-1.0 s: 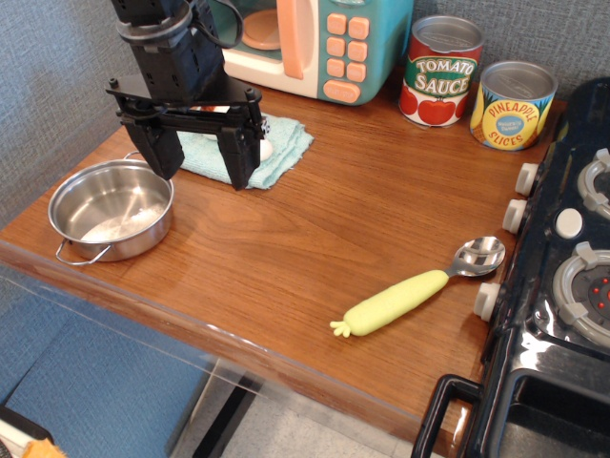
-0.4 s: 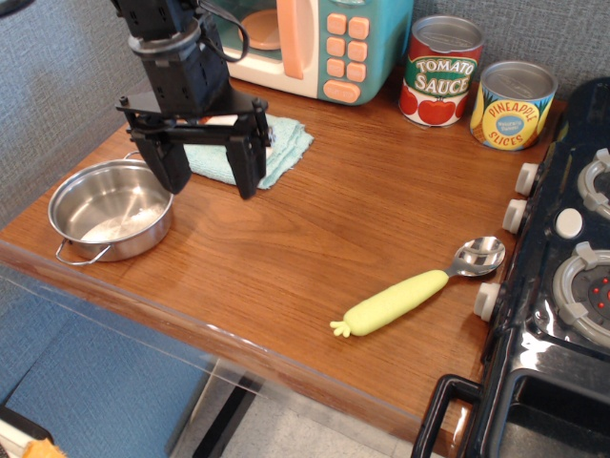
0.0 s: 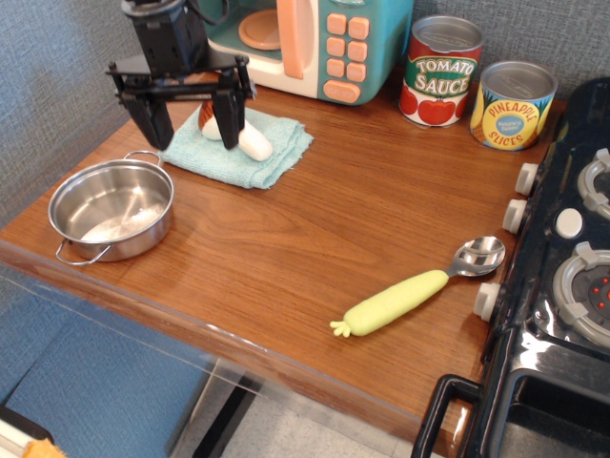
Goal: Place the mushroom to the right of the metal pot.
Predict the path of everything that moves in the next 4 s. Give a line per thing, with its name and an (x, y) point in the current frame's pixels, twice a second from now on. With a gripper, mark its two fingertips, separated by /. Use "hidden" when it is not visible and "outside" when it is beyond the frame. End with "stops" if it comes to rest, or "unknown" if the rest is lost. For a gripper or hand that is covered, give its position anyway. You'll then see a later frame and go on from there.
white plush mushroom with brown cap: (233, 124) (233, 124) (235, 124) (240, 125) (238, 126) (253, 107) (247, 167) (241, 228) (236, 259)
black robot gripper: (163, 149)/(231, 148) (168, 107)/(231, 107) (176, 110)/(236, 111) (198, 122)/(253, 124) (210, 125)/(248, 126) (221, 98)/(261, 101) (213, 154)/(257, 165) (205, 209)/(253, 228) (192, 219)/(258, 245)

